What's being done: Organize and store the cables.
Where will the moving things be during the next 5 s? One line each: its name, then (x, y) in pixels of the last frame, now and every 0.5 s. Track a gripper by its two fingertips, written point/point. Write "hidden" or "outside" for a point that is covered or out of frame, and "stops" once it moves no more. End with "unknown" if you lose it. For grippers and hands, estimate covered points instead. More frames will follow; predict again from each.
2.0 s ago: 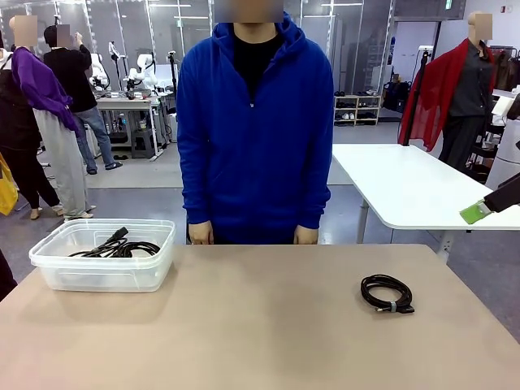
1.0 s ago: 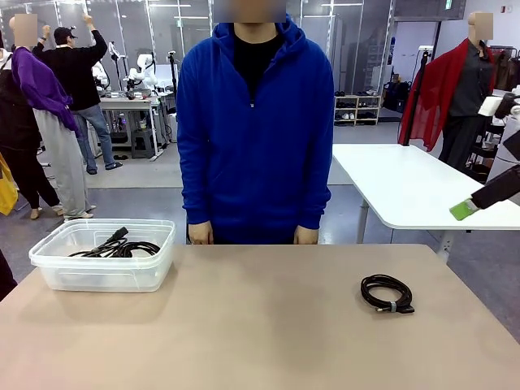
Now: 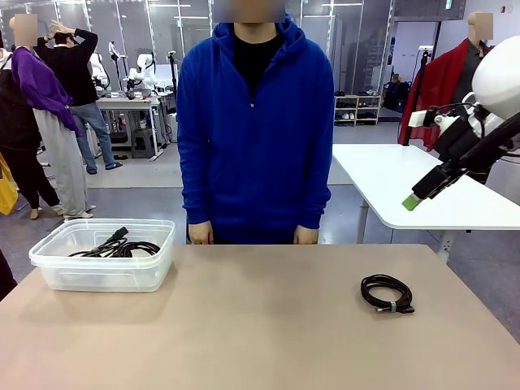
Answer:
robot's right gripper: (429, 197)/(409, 206) (417, 202)/(397, 211) (416, 206)/(396, 215) (410, 217)/(392, 228) (407, 239)/(394, 254) (406, 243)/(394, 260) (401, 249)/(394, 269) (398, 262)/(406, 288) (397, 268)/(409, 294) (397, 268)/(409, 294) (393, 275)/(405, 301)

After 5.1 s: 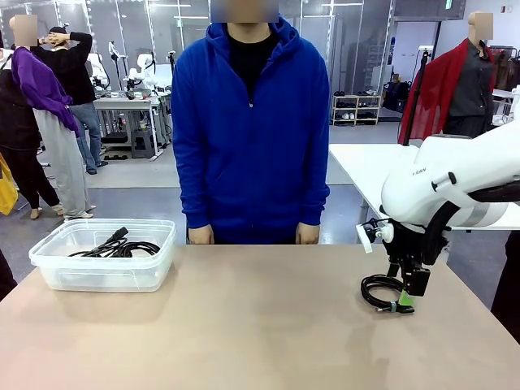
coiled black cable with grey strap: (387, 294) (387, 294) (387, 294) (387, 294) (387, 294) (387, 294) (388, 291) (392, 278) (399, 258) (383, 253) (351, 251)
robot's right gripper: (393, 277)/(405, 304) (392, 285)/(404, 312) (390, 289)/(402, 316) (391, 295)/(404, 322) (391, 304)/(400, 324) (394, 310)/(398, 319) (394, 310)/(396, 315) (394, 299)/(396, 304) (404, 274)/(405, 279) (388, 269)/(389, 273) (356, 268)/(358, 272)

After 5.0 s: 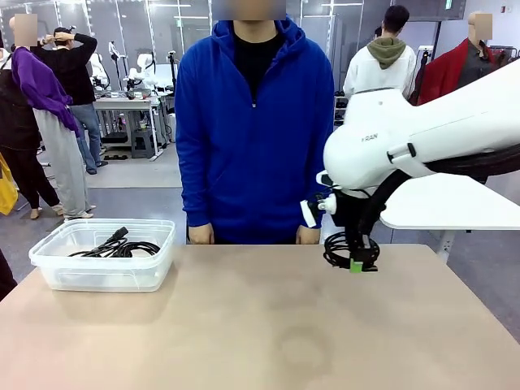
coiled black cable with grey strap: (351, 251) (319, 260) (283, 279) (260, 290) (255, 300) (257, 309) stops
robot's right gripper: (356, 268)/(358, 272) (324, 277)/(325, 281) (283, 299)/(284, 303) (260, 309)/(261, 313) (254, 318)/(254, 323) (256, 327)/(256, 331) (256, 315)/(257, 335) (256, 305)/(257, 329) (258, 291)/(259, 317) (266, 268)/(267, 294) (285, 254)/(285, 280)

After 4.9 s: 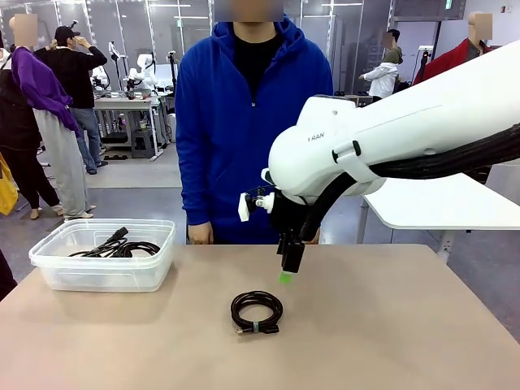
robot's left gripper: outside outside outside outside (28, 258)/(35, 226) (72, 269)/(81, 236) (133, 299)/(141, 264) (158, 309)/(166, 274) (158, 310)/(166, 275) (163, 312)/(171, 276) (183, 312)/(192, 273)
robot's right gripper: (281, 255)/(281, 281) (308, 246)/(308, 272) (366, 234)/(363, 259) (417, 231)/(411, 254) (448, 242)/(443, 267) (488, 248)/(482, 272) outside outside stops

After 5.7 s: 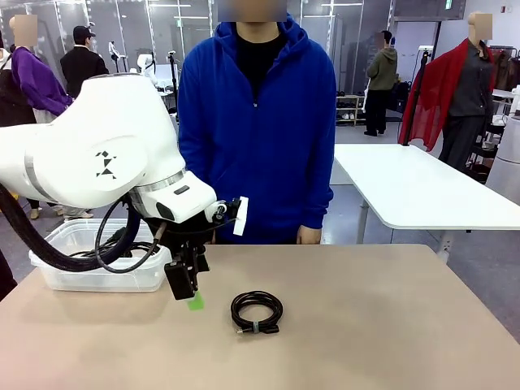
robot's left gripper: (197, 305)/(205, 270) (211, 290)/(216, 257) (235, 275)/(237, 245) (239, 279)/(241, 250) (241, 286)/(243, 257) (240, 295)/(241, 266) (242, 315)/(242, 287) (251, 325)/(250, 297) (257, 329)/(255, 301) (256, 336)/(255, 307) (256, 338)/(256, 319)

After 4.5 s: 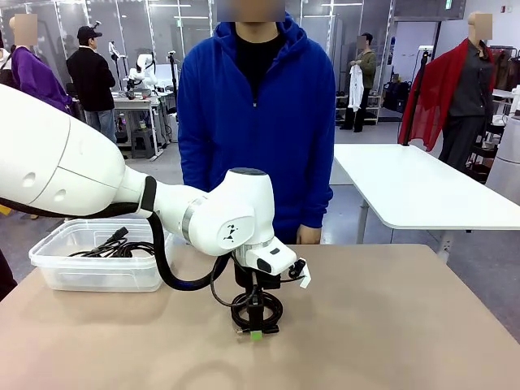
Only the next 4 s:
coiled black cable with grey strap: (257, 312) (257, 312) (258, 313) (259, 311) (260, 297) (261, 284) (260, 283) (256, 279) (235, 260)
robot's left gripper: (256, 336)/(255, 307) (256, 338)/(256, 319) (258, 337)/(258, 325) (258, 333)/(258, 329) (259, 326)/(259, 324) (258, 303)/(259, 299) (256, 302)/(257, 298) (256, 302)/(257, 298) (229, 278)/(231, 275)

